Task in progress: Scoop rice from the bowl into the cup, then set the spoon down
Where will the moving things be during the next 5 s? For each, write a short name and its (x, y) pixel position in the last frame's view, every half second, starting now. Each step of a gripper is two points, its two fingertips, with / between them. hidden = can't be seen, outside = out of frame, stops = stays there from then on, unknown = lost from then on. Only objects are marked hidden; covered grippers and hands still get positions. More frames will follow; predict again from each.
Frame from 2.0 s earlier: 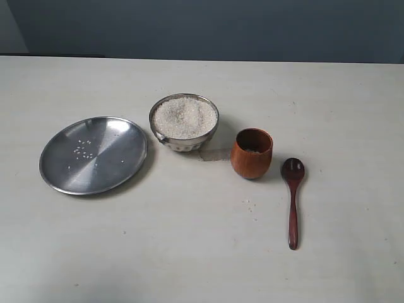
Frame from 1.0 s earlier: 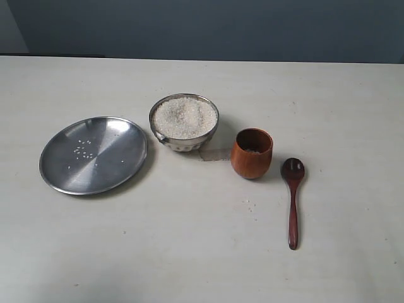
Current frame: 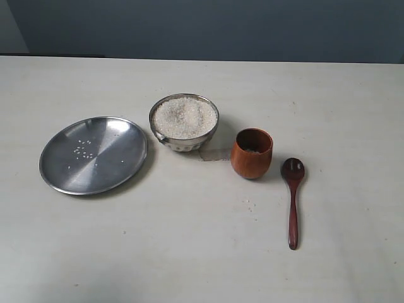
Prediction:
robot's right gripper: outside outside outside outside outside outside outside outside outside (329, 174)/(329, 174) (297, 200)/(297, 200)

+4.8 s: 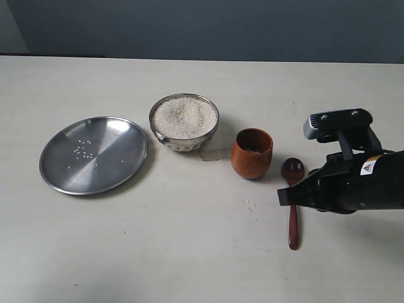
dark red wooden spoon: (293, 199) (293, 199) (293, 199) (293, 199) (293, 197) (294, 190) (286, 152) (275, 105) (233, 91) (197, 104) (193, 123)
robot's right gripper: (300, 191)/(300, 191) (288, 212)/(303, 210) (279, 225)/(297, 222) (275, 216)/(293, 214) (288, 227)/(306, 225) (293, 226)/(302, 225) (315, 182)/(324, 180) (310, 113)/(319, 108) (234, 117)/(241, 111) (210, 132)/(217, 126) (204, 150)/(211, 145)

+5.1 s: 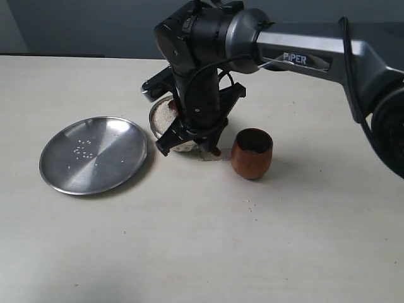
dark red wooden spoon: (193, 126) (188, 129) (189, 128) (188, 127) (187, 128) (187, 128) (187, 124) (188, 121) (202, 109) (271, 85) (323, 168)
robot's right gripper: (203, 152)/(210, 146) (195, 157)/(203, 152) (193, 154)/(201, 151) (192, 150)/(201, 148) (186, 153)/(195, 151) (187, 153)/(195, 151) (189, 147)/(197, 145) (193, 141)/(198, 141) (199, 126)/(203, 126) (276, 108)/(281, 108) (326, 197)/(330, 197)

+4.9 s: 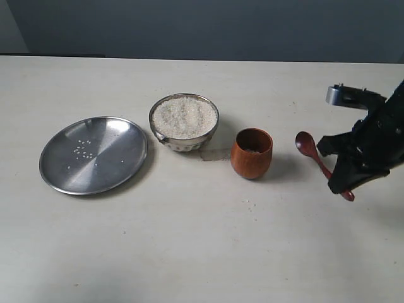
dark red wooden spoon: (323, 165) (327, 179) (336, 186) (341, 187) (341, 187) (345, 188) stops
robot's right gripper: (331, 187)/(335, 187) (327, 213)/(331, 213) (338, 215)/(353, 215) (344, 206)/(363, 204) (337, 207)/(355, 206) (343, 210)/(357, 208) (354, 205)/(369, 204) (346, 204)/(360, 203) (357, 214)/(358, 214) (362, 217)/(365, 216) (353, 213)/(369, 212)

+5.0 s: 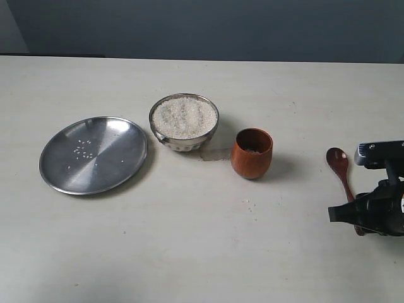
dark red wooden spoon: (347, 188) (341, 186) (353, 135) (269, 91) (219, 94) (207, 110) (203, 123) (201, 130) (199, 131) (200, 130) (202, 127)
robot's right gripper: (353, 213)/(369, 212) (347, 219)/(358, 219) (363, 169)/(375, 167) (288, 108)/(296, 99) (238, 108)/(241, 98) (236, 121)/(239, 111) (228, 134)/(231, 124) (225, 150)/(231, 141) (209, 156)/(216, 148) (213, 155)/(221, 149) (212, 153)/(220, 147)

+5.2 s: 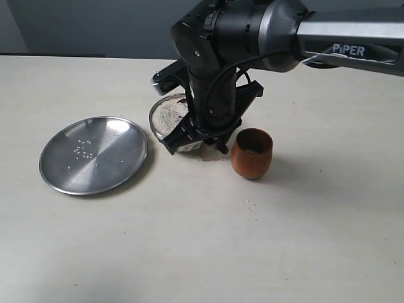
dark red wooden spoon: (202, 124) (205, 127) (200, 127) (211, 120) (260, 123) (285, 148) (292, 147) (294, 139) (290, 141) (294, 146) (298, 143)
robot's right gripper: (211, 149)/(220, 143) (209, 152)/(218, 146) (201, 155)/(211, 152) (211, 136)/(222, 133) (275, 148)/(286, 144) (305, 180)/(315, 175) (309, 174)/(319, 168) (316, 167)/(325, 160) (316, 168)/(323, 159) (321, 172)/(329, 163) (325, 168)/(332, 158)

